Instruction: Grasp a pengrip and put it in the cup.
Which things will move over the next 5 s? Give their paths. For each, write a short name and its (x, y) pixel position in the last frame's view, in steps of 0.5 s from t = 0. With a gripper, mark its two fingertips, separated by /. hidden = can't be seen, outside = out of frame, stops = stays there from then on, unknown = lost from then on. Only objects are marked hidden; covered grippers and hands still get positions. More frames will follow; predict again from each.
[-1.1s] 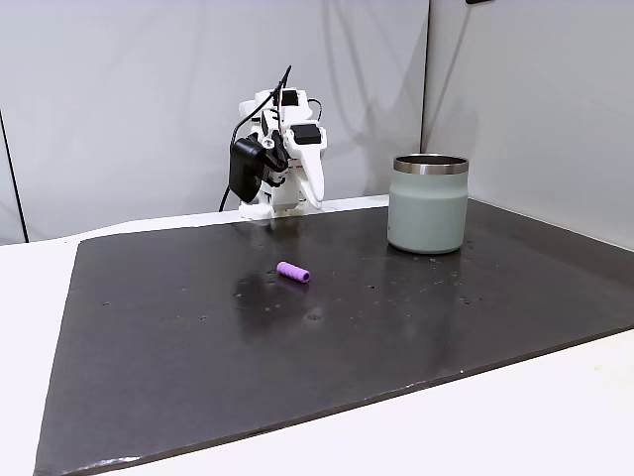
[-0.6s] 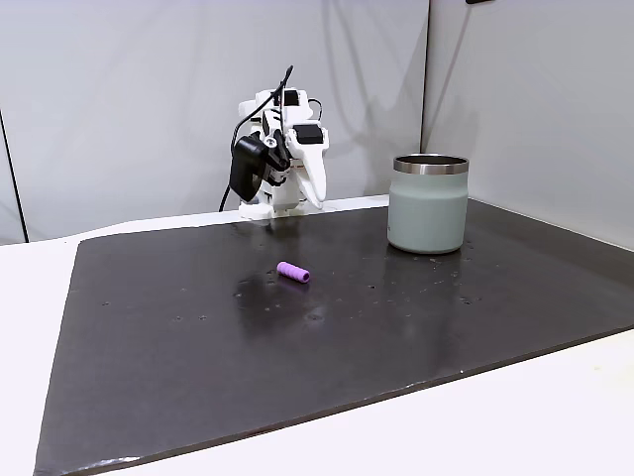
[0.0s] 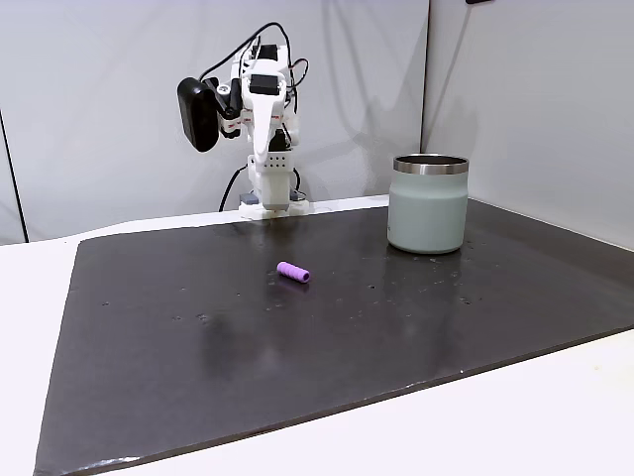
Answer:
purple pen grip: (293, 272) (293, 272) (293, 272) (293, 272) (293, 272) (293, 273) (293, 259) (323, 160) (395, 93) (432, 126) hidden
white robot gripper: (261, 160)/(261, 165) (241, 177)/(244, 180) (267, 220)/(271, 218) (273, 249)/(293, 237) (277, 267)/(301, 250) (289, 285)/(302, 269) (292, 268)/(296, 259) (325, 164)/(322, 158) (402, 90)/(392, 90) (443, 126)/(429, 128) (468, 114)/(430, 133)

